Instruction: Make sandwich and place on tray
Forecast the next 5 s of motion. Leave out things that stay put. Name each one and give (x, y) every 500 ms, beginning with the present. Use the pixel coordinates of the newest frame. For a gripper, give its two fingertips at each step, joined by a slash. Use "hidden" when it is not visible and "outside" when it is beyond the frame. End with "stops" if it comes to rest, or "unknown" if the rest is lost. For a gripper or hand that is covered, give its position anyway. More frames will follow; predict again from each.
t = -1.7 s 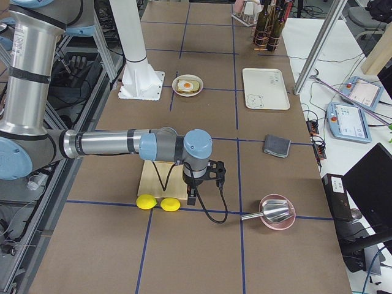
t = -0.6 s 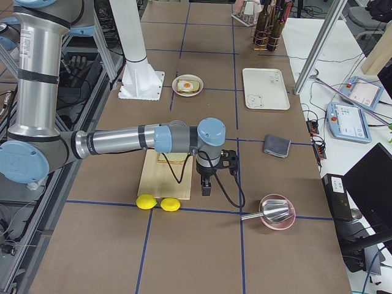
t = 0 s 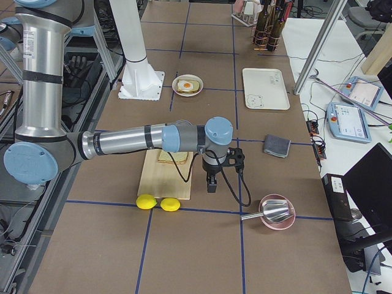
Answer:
top bread slice: (173, 157) (173, 157) (173, 157) (173, 157) (173, 157) (173, 157) (173, 157) (173, 157) (174, 147) (178, 129) (192, 102)
robot's right gripper: (209, 169)/(210, 189) (210, 155)/(212, 174) (198, 150)/(197, 168) (184, 147)/(182, 164) (182, 150)/(180, 165) (178, 154)/(176, 164) (175, 159)/(174, 167) (175, 160)/(174, 164) (175, 156)/(175, 157) (179, 133)/(179, 134) (193, 105)/(193, 106)

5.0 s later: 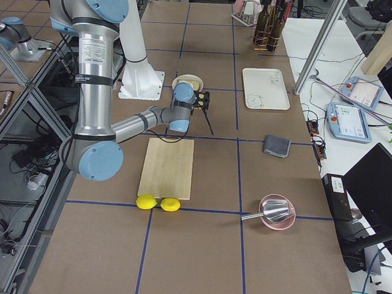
top bread slice: (192, 102) (191, 94) (189, 87) (188, 81) stops
robot's left gripper: outside outside outside outside/(221, 0) outside/(221, 0) outside outside (231, 3)/(225, 7) (224, 15)/(220, 19) (212, 34)/(210, 36) (203, 51)/(202, 53)
robot's right gripper: (193, 105)/(193, 106) (193, 85)/(193, 86) (190, 82)/(190, 83) (189, 85)/(189, 85) (189, 84)/(189, 86) (199, 84)/(198, 97) (215, 105)/(216, 119) (219, 137)/(222, 152) (210, 160)/(213, 178) (200, 172)/(202, 192) (192, 189)/(193, 210)

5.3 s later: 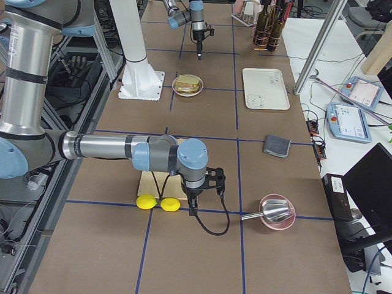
top bread slice: (187, 81) (187, 81) (187, 81) (187, 81) (187, 81) (187, 81) (205, 77) (226, 73) (244, 72) (259, 74) (262, 76)
white plate with egg toast: (187, 86) (187, 86) (187, 86) (187, 86) (187, 86) (187, 86) (205, 83) (225, 79) (243, 78) (259, 79) (261, 81)
robot's left gripper: (201, 58)/(200, 61) (195, 68)/(194, 71) (192, 72)/(191, 75) (190, 75)/(190, 77) (189, 77)/(189, 78) (189, 78)/(189, 78) (196, 73)/(196, 73) (220, 69)/(220, 69) (245, 69)/(245, 69) (256, 70)/(257, 70) (260, 73)/(260, 73)

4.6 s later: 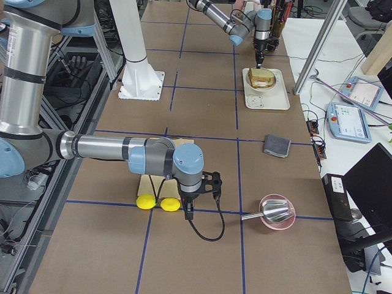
robot's left gripper: (257, 71)/(257, 71) (260, 73)/(261, 74) (260, 72)/(262, 75) (254, 62)/(256, 66) (235, 37)/(234, 41) (229, 8)/(225, 13) outside/(219, 3) outside/(217, 2) stops

